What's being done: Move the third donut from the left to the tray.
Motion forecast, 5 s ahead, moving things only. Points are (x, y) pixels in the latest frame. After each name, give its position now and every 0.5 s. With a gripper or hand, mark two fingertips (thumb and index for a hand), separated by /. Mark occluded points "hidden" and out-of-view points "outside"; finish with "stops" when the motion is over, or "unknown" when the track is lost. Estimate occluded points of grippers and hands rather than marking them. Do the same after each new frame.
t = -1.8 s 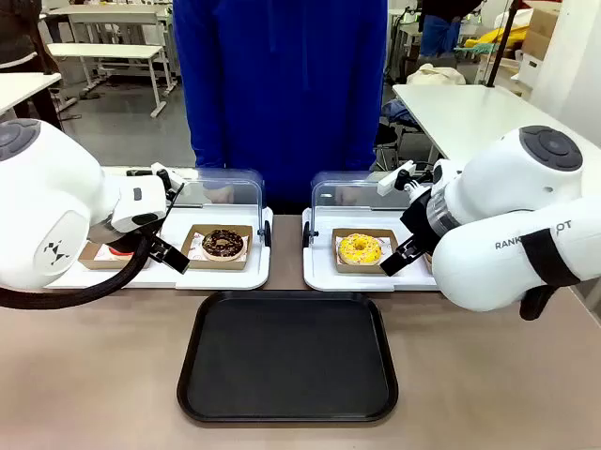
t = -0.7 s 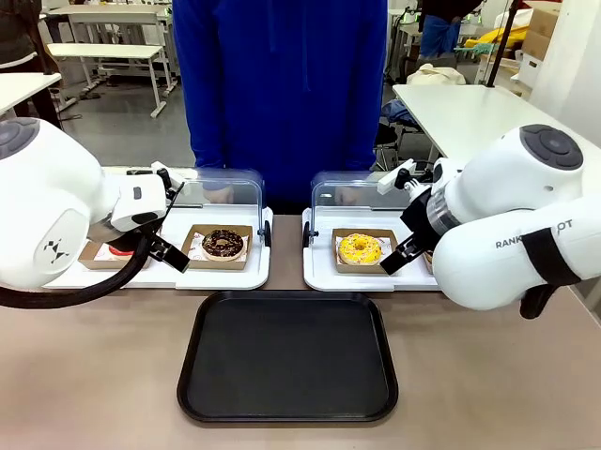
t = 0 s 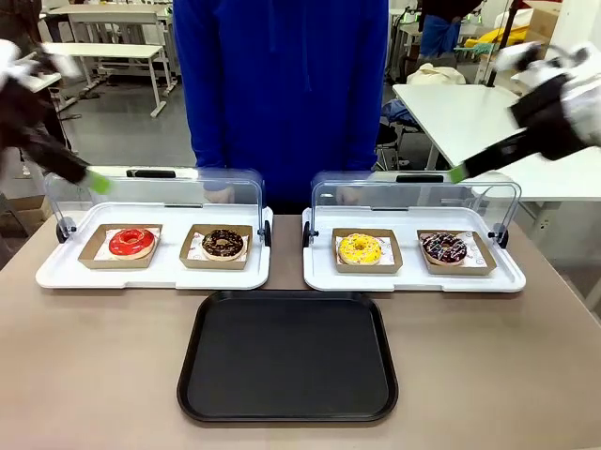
robot's left gripper: (117, 194)/(98, 175) outside outside outside stops
robot's right gripper: (482, 166)/(448, 178) (578, 165)/(561, 177) outside outside stops

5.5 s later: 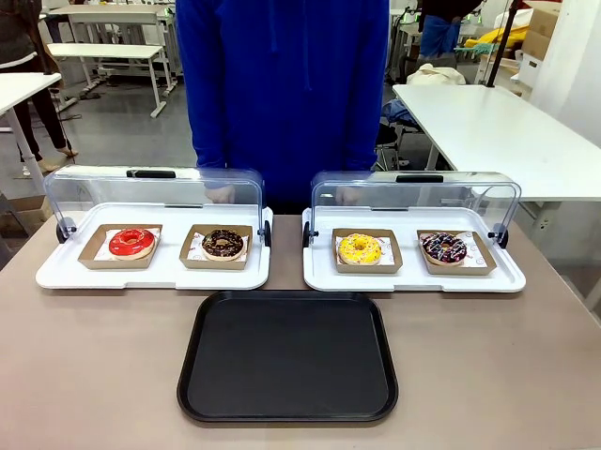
hand on the right: (339, 202)/(347, 209) (339, 202)/(347, 209) (339, 202)/(347, 209) (339, 202)/(346, 209) (338, 202)/(346, 209) (338, 202)/(345, 209) (337, 202)/(345, 209) (337, 202)/(345, 209) (337, 202)/(345, 209) (340, 183)/(342, 193) (345, 155)/(340, 171)

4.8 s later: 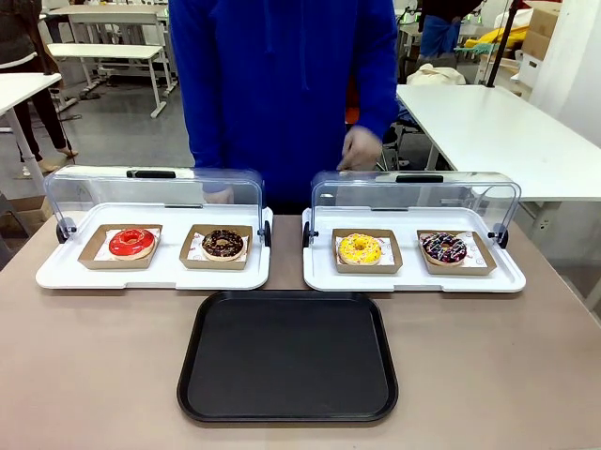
hand on the left: (230, 202)/(223, 208) (223, 203)/(215, 210) (215, 204)/(207, 211) (207, 206)/(198, 213) (193, 207)/(185, 215) (210, 205)/(202, 212) (225, 202)/(217, 209) stops
hand on the right: (344, 155)/(337, 170) (347, 156)/(345, 173) (350, 157)/(353, 176) (353, 157)/(359, 178) (352, 157)/(359, 178) (355, 158)/(359, 178) stops
robot's right gripper: outside outside outside outside outside outside (524, 168)/(519, 197) (445, 185)/(438, 225) (404, 215)/(398, 256) (406, 224)/(402, 265) (406, 223)/(402, 264)

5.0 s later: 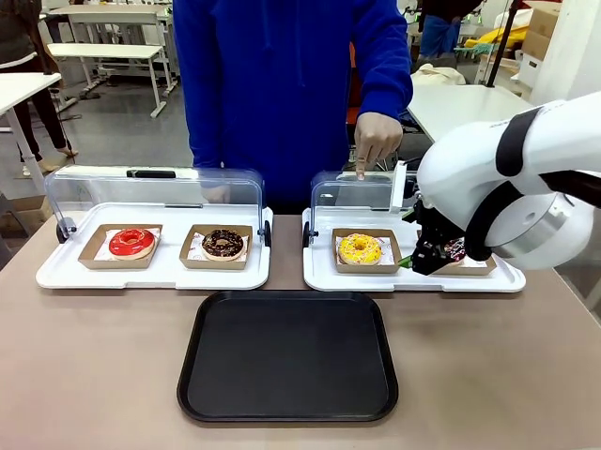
hand on the right: (358, 156)/(361, 178) (358, 156)/(361, 178) (358, 156)/(361, 178) (358, 156)/(361, 178) (359, 157)/(361, 178) (359, 157)/(361, 178) (359, 157)/(361, 178) (360, 157)/(361, 178) (359, 160)/(360, 181) (351, 179)/(354, 193) (343, 198)/(349, 206)
robot's right gripper: (406, 223)/(402, 264) (401, 234)/(398, 274) (398, 232)/(398, 270) (395, 231)/(396, 268) (388, 235)/(390, 271) (386, 241)/(389, 275) (381, 259)/(382, 268) (383, 267)/(383, 268) stops

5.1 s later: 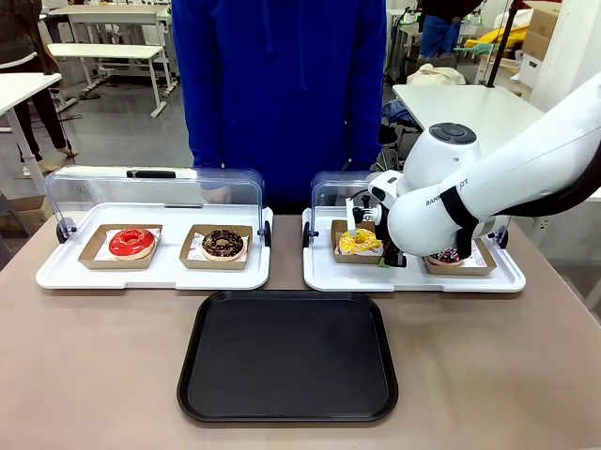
yellow sprinkled donut in paper box: (362, 242) (361, 232) (360, 230) (348, 249) (320, 283) (292, 322) (291, 328) (294, 332) stops
robot's right gripper: (383, 265)/(383, 265) (382, 262)/(382, 262) (385, 246)/(385, 247) (382, 276)/(382, 277) (346, 312)/(346, 313) (325, 352)/(325, 353) (322, 363)/(322, 364) (322, 344)/(322, 382) (324, 315)/(324, 363) (335, 291)/(335, 343) (335, 292)/(335, 343)

